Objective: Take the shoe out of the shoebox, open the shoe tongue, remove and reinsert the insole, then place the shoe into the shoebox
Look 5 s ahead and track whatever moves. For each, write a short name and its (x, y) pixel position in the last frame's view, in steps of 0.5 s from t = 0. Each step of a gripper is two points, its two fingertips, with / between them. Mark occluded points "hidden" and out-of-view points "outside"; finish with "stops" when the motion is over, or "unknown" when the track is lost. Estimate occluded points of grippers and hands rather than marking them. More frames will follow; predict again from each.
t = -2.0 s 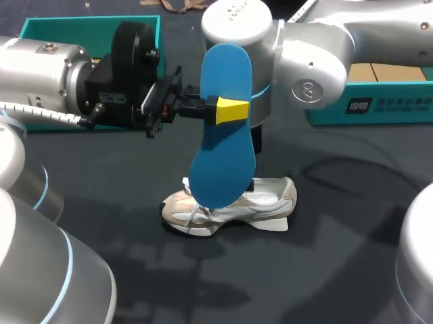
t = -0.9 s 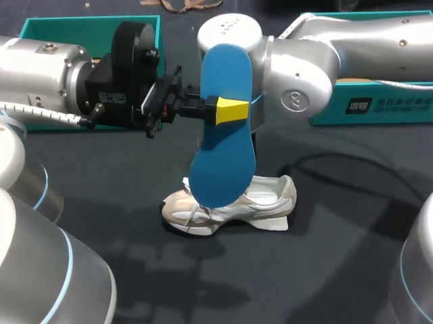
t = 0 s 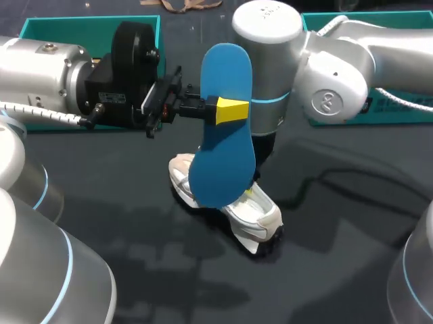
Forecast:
white and beige sneaker: (227, 201) (233, 198) (236, 199) (239, 199) stops
blue and black insole: (224, 128) (224, 128) (224, 128) (224, 128) (224, 128) (224, 128) (224, 128) (224, 128) (224, 128) (224, 126) (224, 114)
robot's right gripper: (245, 194)/(246, 193) (251, 193)/(252, 192) (253, 194)/(255, 194) (254, 199)/(256, 199) (253, 204)/(257, 204) (240, 197)/(268, 196) (247, 187)/(275, 189) (269, 175)/(287, 182) (282, 150)/(291, 165) (284, 121)/(292, 144) (289, 107)/(292, 135)

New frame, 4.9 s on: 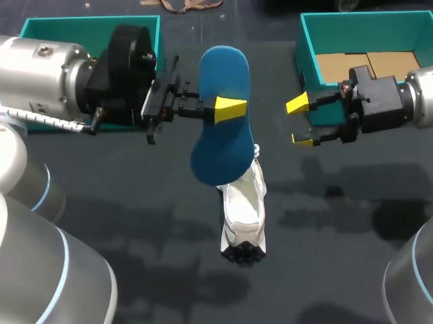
blue and black insole: (223, 118) (227, 98) (227, 98) (226, 98) (225, 99) (237, 99) (244, 99) (248, 106) (250, 111) (253, 117) (254, 120)
robot's left gripper: (247, 105)/(247, 108) (245, 96)/(245, 100) (239, 94)/(239, 98) (240, 101)/(240, 103) (244, 117)/(244, 119) (257, 117)/(257, 119) (265, 119)/(265, 120) (269, 124)/(268, 125) (272, 121)/(270, 127) (243, 104)/(229, 130) (218, 94)/(200, 123)
robot's right gripper: (286, 111)/(291, 138) (291, 97)/(289, 128) (290, 90)/(287, 122) (284, 84)/(280, 116) (275, 82)/(272, 114) (253, 81)/(254, 112) (245, 90)/(246, 104) (246, 98)/(246, 102) (246, 100)/(246, 102) (252, 114)/(252, 116) (253, 118)/(253, 120)

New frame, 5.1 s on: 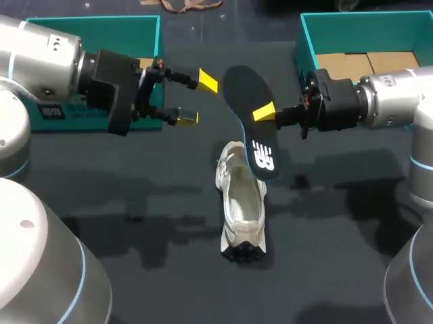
robot's left gripper: (217, 91)/(200, 119) (220, 63)/(191, 86) (240, 38)/(202, 59) (273, 35)/(227, 50) (283, 35)/(234, 40) (295, 34)/(245, 39) (272, 46)/(224, 62) (259, 49)/(216, 73) (237, 62)/(202, 94) (228, 80)/(202, 112) (227, 94)/(210, 124)

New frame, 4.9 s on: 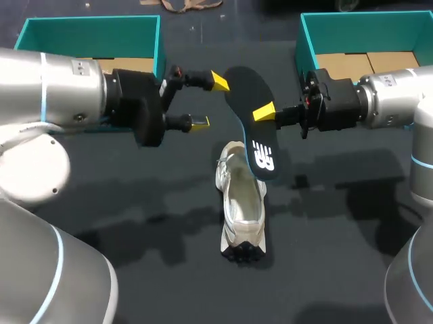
blue and black insole: (254, 121) (251, 124) (248, 126) (248, 126) (248, 126) (242, 132) (236, 138) (230, 147) (224, 161) (228, 168) (229, 176)
robot's left gripper: (225, 87)/(207, 119) (232, 97)/(226, 127) (240, 104)/(240, 126) (243, 107)/(242, 119) (248, 104)/(246, 114) (251, 109)/(251, 111) (244, 110)/(244, 112) (232, 137)/(232, 139) (222, 144)/(221, 146) (232, 157)/(232, 159) (227, 167)/(227, 170)
robot's right gripper: (253, 118)/(253, 120) (253, 117)/(252, 119) (248, 122)/(248, 124) (246, 122)/(246, 124) (246, 122)/(246, 124) (247, 123)/(247, 124) (260, 123)/(261, 136) (270, 134)/(273, 149) (276, 145)/(284, 151) (298, 185)/(304, 171) (302, 201)/(306, 178)

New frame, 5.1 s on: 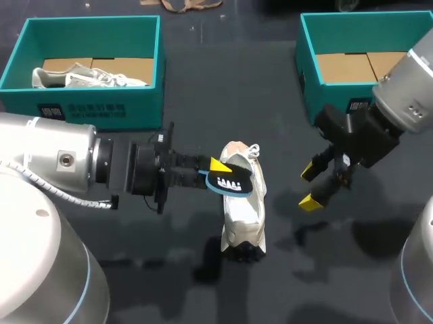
blue and black insole: (229, 178) (228, 184) (227, 196) (231, 198) (239, 201) (241, 201) (244, 201) (246, 201) (246, 201) (242, 200) (240, 199)
robot's left gripper: (229, 173)/(229, 176) (231, 185)/(230, 188) (231, 194)/(230, 197) (237, 198)/(236, 201) (244, 207)/(244, 210) (248, 205)/(247, 208) (252, 208)/(252, 210) (256, 208)/(255, 211) (254, 207)/(254, 209) (249, 205)/(249, 207) (245, 204)/(246, 206)
robot's right gripper: (302, 208)/(304, 182) (301, 224)/(302, 195) (294, 235)/(288, 202) (284, 237)/(279, 204) (280, 231)/(276, 198) (278, 229)/(273, 196) (273, 229)/(269, 197) stops

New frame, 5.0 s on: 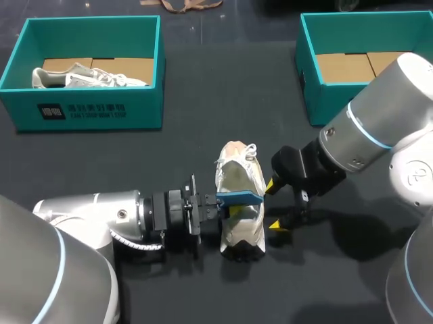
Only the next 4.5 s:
blue and black insole: (240, 199) (240, 198) (241, 200) (242, 200) (240, 196) (239, 192) stops
robot's left gripper: (245, 204)/(246, 206) (244, 201)/(244, 203) (247, 193)/(248, 207) (251, 194)/(252, 208) (248, 203)/(248, 205) (245, 199)/(245, 201) (250, 193)/(250, 207) (246, 204)/(246, 206) (244, 199)/(244, 202) (252, 196)/(251, 211)

